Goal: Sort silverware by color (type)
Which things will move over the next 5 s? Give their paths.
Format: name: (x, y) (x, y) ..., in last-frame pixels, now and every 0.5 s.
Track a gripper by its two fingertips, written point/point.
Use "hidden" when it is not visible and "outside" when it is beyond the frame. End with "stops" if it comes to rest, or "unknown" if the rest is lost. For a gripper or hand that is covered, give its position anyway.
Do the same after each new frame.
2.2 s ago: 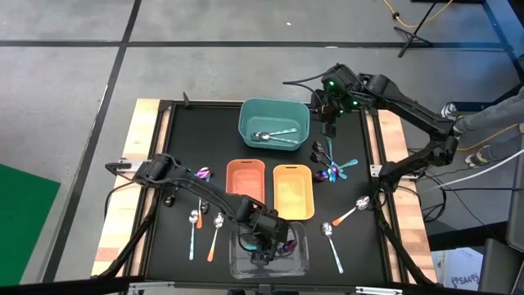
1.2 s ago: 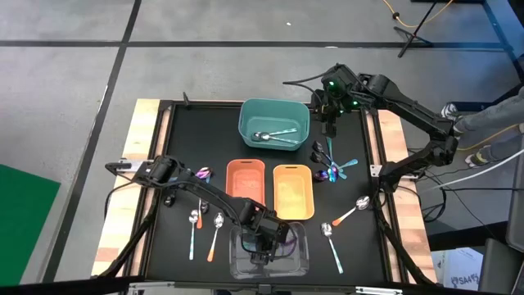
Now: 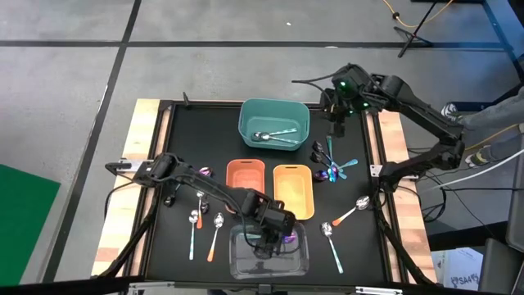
iridescent spoon: (190, 176) (190, 176) (190, 176) (190, 176) (190, 176) (190, 176) (190, 176) (192, 176) (208, 169) (233, 185) (259, 216)
robot's left gripper: (278, 235)/(277, 239) (259, 197)/(258, 201) (224, 163)/(224, 167) (198, 168)/(198, 171) (192, 176)/(193, 179) (192, 175)/(192, 178) (189, 176)/(190, 179) (190, 178)/(190, 178) (206, 170)/(206, 171) (242, 170)/(242, 171) (271, 213)/(271, 213)

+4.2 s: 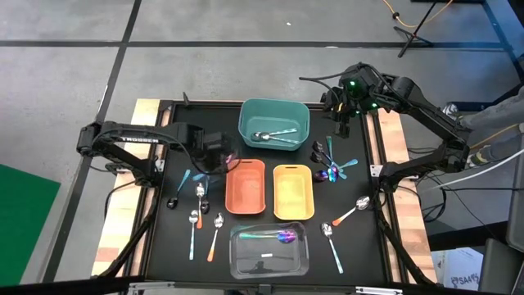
iridescent spoon: (218, 166) (243, 197) (263, 228) (268, 247) stops
robot's left gripper: (220, 166)/(220, 166) (254, 184)/(254, 184) (274, 228)/(274, 228) (265, 251)/(265, 252) (268, 246)/(267, 247) (269, 242)/(269, 246) (267, 244)/(267, 248) (261, 224)/(260, 228) (247, 184)/(246, 188) (227, 173)/(226, 177) (223, 175)/(223, 178)
robot's right gripper: (323, 116)/(323, 111) (320, 114)/(321, 109) (321, 114)/(321, 109) (321, 114)/(322, 109) (321, 114)/(321, 109) (321, 114)/(321, 109) (321, 114)/(322, 109) (328, 119)/(330, 115) (328, 131)/(331, 127) (330, 135)/(333, 133) (329, 148)/(333, 146)

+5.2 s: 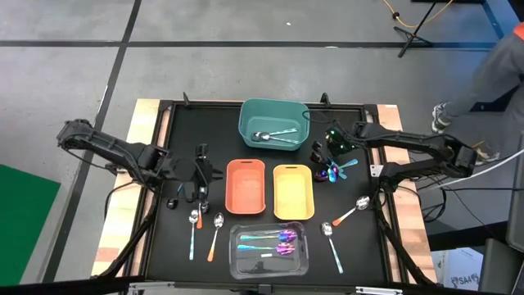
iridescent spoon: (331, 162) (331, 162) (332, 162) (334, 161) (338, 152) (341, 144) (327, 133) (301, 167) (285, 206) (273, 234) (272, 245)
robot's right gripper: (329, 150)/(332, 148) (329, 153)/(333, 152) (331, 156)/(335, 155) (333, 155)/(333, 155) (333, 152)/(333, 152) (335, 141)/(335, 141) (323, 125)/(323, 125) (297, 166)/(297, 166) (280, 219)/(280, 219) (272, 241)/(272, 241) (270, 244)/(270, 244)

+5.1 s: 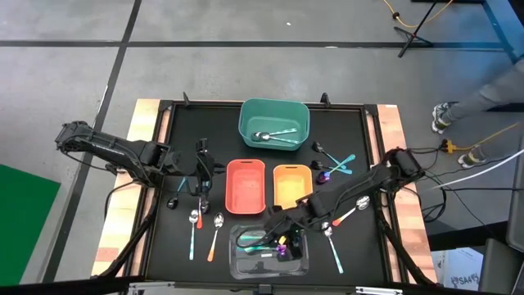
robot's left gripper: (225, 168)/(225, 172) (225, 168)/(225, 172) (225, 168)/(225, 172) (225, 168)/(225, 172) (225, 168)/(225, 172) (225, 168)/(225, 172) (214, 171)/(215, 175) (201, 179)/(205, 183) (195, 190)/(201, 193) (195, 199)/(201, 203) (195, 200)/(201, 204)
robot's right gripper: (270, 244)/(270, 244) (270, 243)/(270, 243) (270, 243)/(269, 242) (271, 245)/(268, 238) (272, 245)/(269, 237) (278, 239)/(275, 231) (288, 221)/(284, 214) (309, 207)/(305, 200) (323, 201)/(319, 194) (331, 197)/(328, 190) (330, 198)/(327, 190)

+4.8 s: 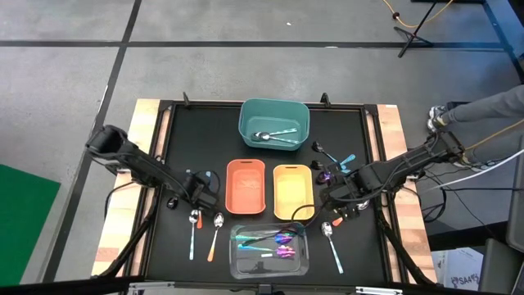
silver spoon with orange handle: (200, 205) (200, 205) (200, 205) (199, 205) (198, 205) (198, 206) (199, 206) (201, 199) (216, 196) (232, 192) (244, 190)
robot's left gripper: (196, 200)/(201, 204) (195, 200)/(201, 203) (197, 201)/(201, 203) (198, 202)/(200, 203) (199, 201)/(199, 201) (199, 201)/(199, 201) (204, 203)/(204, 203) (208, 191)/(208, 191) (232, 183)/(232, 183) (248, 181)/(249, 181) (250, 183)/(250, 183)

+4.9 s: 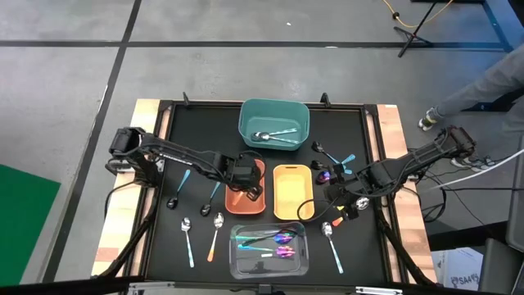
robot's left gripper: (250, 183)/(250, 183) (249, 186)/(249, 186) (249, 184)/(249, 184) (248, 183)/(250, 185) (248, 183)/(251, 185) (249, 183)/(251, 185) (250, 182)/(252, 184) (251, 178)/(253, 180) (231, 177)/(233, 180) (212, 182)/(214, 184) (214, 193)/(216, 195)

